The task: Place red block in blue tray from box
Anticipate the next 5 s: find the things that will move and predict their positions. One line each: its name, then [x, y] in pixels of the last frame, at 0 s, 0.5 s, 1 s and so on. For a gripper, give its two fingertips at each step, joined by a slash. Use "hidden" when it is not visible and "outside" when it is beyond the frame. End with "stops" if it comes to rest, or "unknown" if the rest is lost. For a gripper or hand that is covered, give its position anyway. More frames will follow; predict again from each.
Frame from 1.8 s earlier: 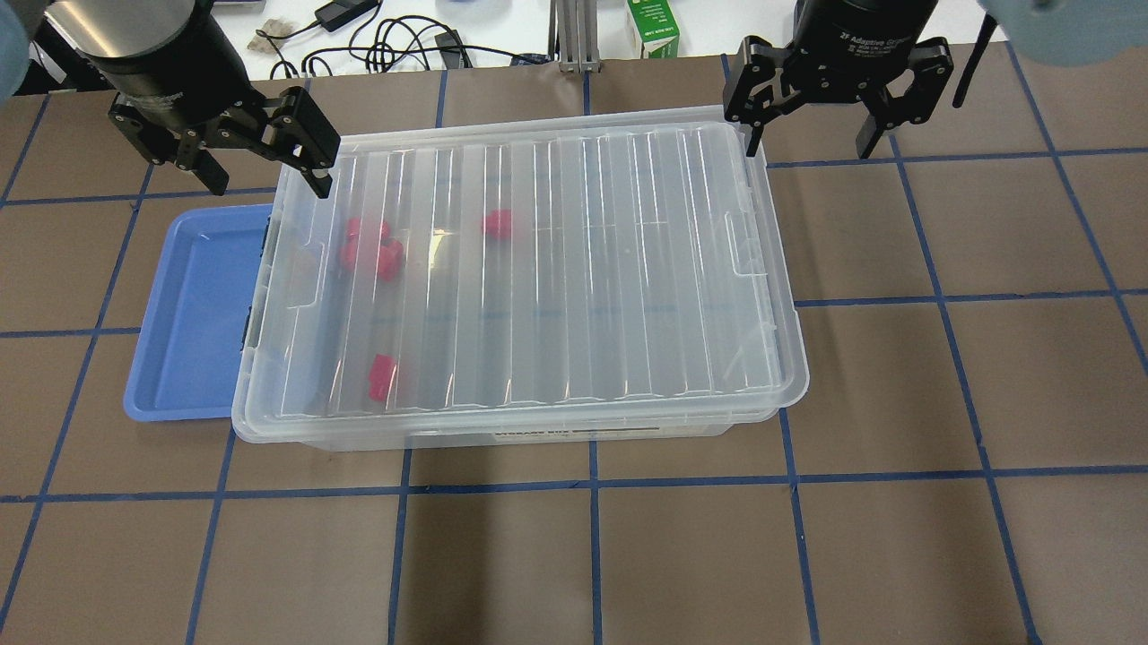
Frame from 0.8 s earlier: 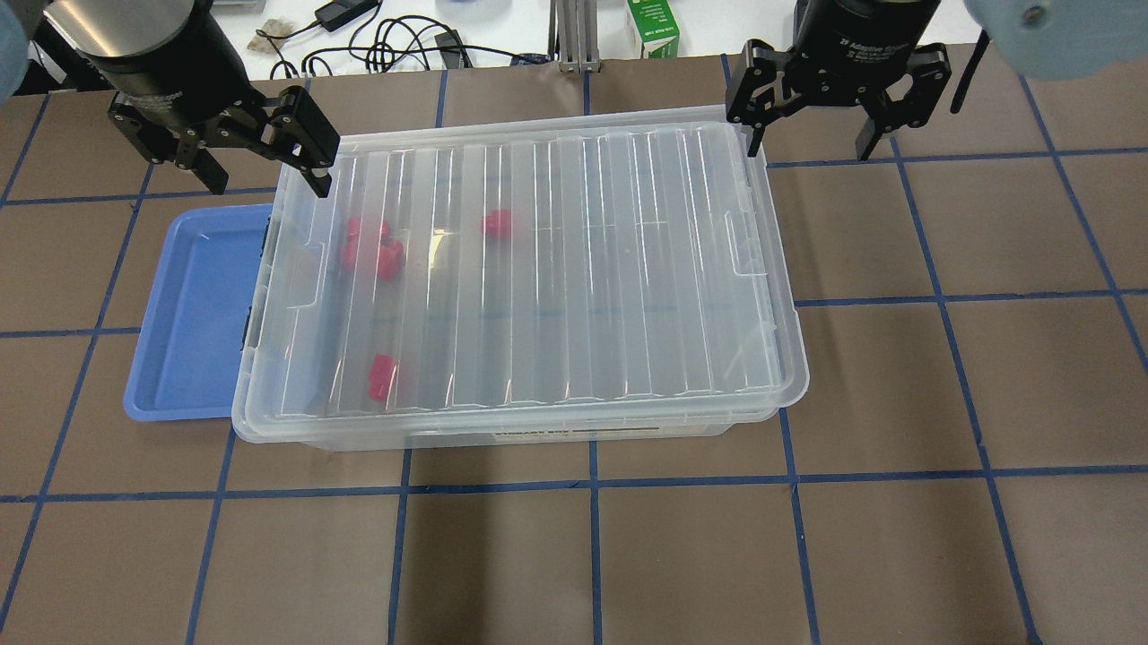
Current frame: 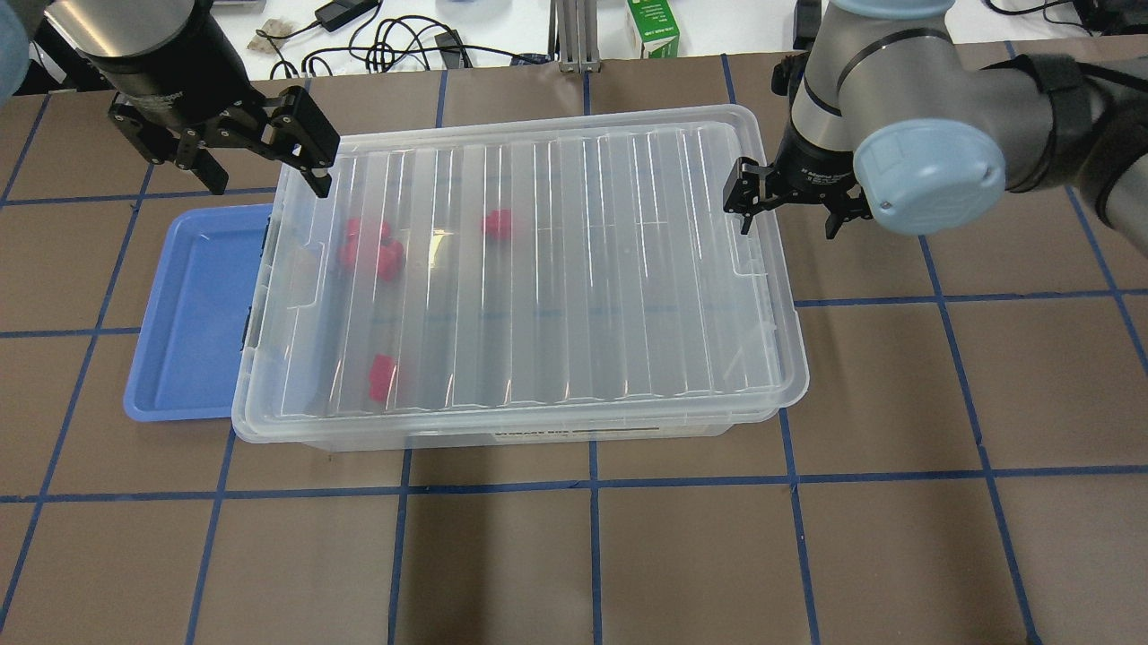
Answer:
clear plastic box lid: [522, 269] [534, 267] [600, 263] [673, 259] [698, 258] stops
robot's left gripper: [227, 188]/[325, 191] [227, 188]/[324, 191] [226, 188]/[324, 190] [230, 189]/[327, 191] [236, 191]/[332, 192] [241, 196]/[335, 197] [295, 252]/[373, 264] [338, 310]/[405, 324] [348, 333]/[416, 339] [355, 346]/[421, 351] [356, 364]/[422, 369]
robot's right gripper: [777, 245]/[860, 249] [804, 246]/[887, 247] [876, 232]/[964, 230] [948, 229]/[1041, 225] [977, 231]/[1072, 227] [948, 206]/[1041, 207] [870, 172]/[976, 182] [796, 185]/[904, 196] stops

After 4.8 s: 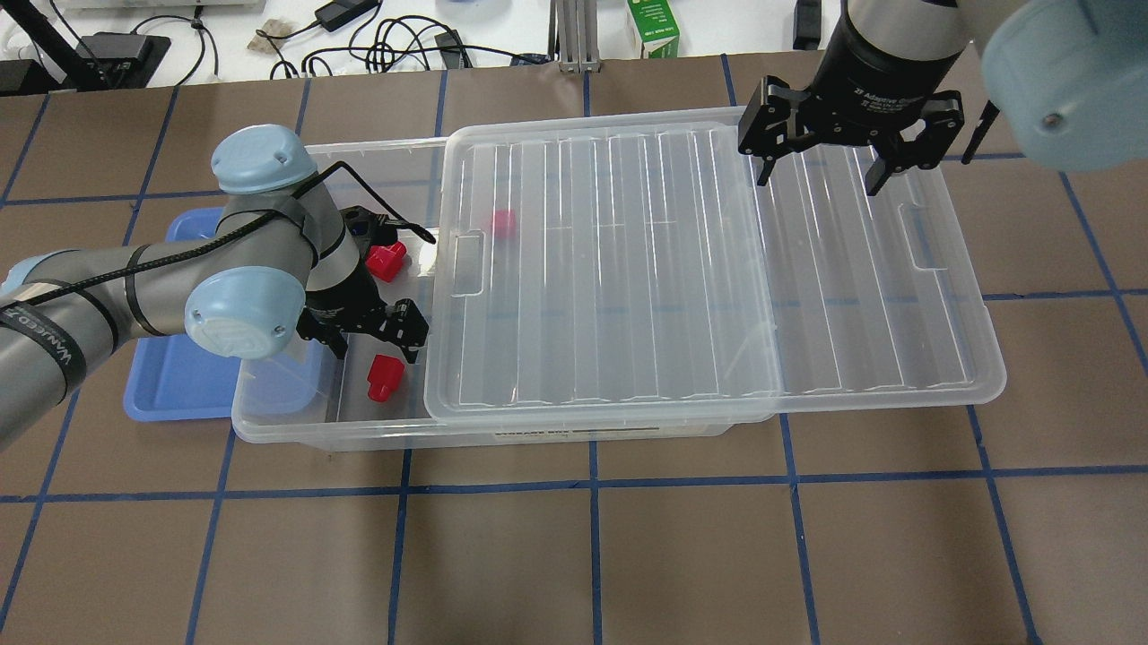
red block: [384, 376] [384, 376] [384, 376] [384, 376] [383, 378] [366, 343] [325, 288] [226, 250] [168, 267] [179, 295] [206, 312]
robot's left gripper: [357, 359]/[422, 364] [356, 368]/[421, 372] [356, 377]/[420, 380] [364, 381]/[423, 384] [373, 391]/[420, 393] [379, 369]/[403, 370] [332, 300]/[360, 300] [230, 258]/[260, 256] [145, 275]/[170, 274] [187, 309]/[208, 308] [208, 327]/[229, 325]
robot's right gripper: [796, 185]/[905, 195] [797, 185]/[906, 195] [798, 185]/[907, 195] [798, 185]/[907, 195] [797, 185]/[906, 195] [798, 186]/[906, 195] [798, 186]/[907, 195] [812, 177]/[920, 186] [945, 157]/[1054, 160] [1082, 210]/outside [1053, 276]/[1145, 272]

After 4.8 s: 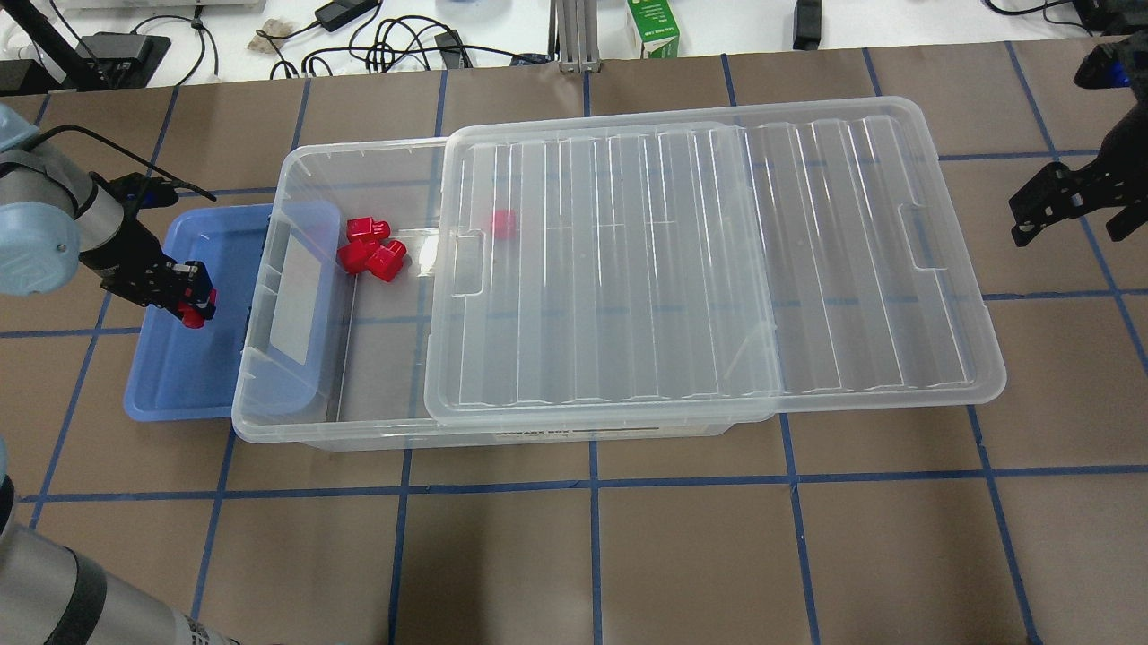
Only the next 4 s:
clear plastic box lid: [700, 258] [700, 258] [686, 258] [606, 263] [559, 266] [526, 269] stops
red block: [194, 306] [221, 319] stops
robot's left gripper: [202, 320]/[223, 319] [211, 328]/[234, 326] [183, 309]/[239, 304] [156, 255]/[223, 253] [177, 216]/[257, 218] [240, 211]/[329, 214] [257, 206]/[348, 211] [230, 194]/[324, 203] [221, 192]/[317, 199]
robot's right gripper: [1070, 254]/outside [1044, 281]/[1135, 279] [999, 274]/[1089, 275] [915, 268]/[1003, 272] [837, 267]/[924, 274] [828, 251]/[915, 257] [799, 169]/[904, 169] [778, 180]/[886, 177] [777, 180]/[885, 177]

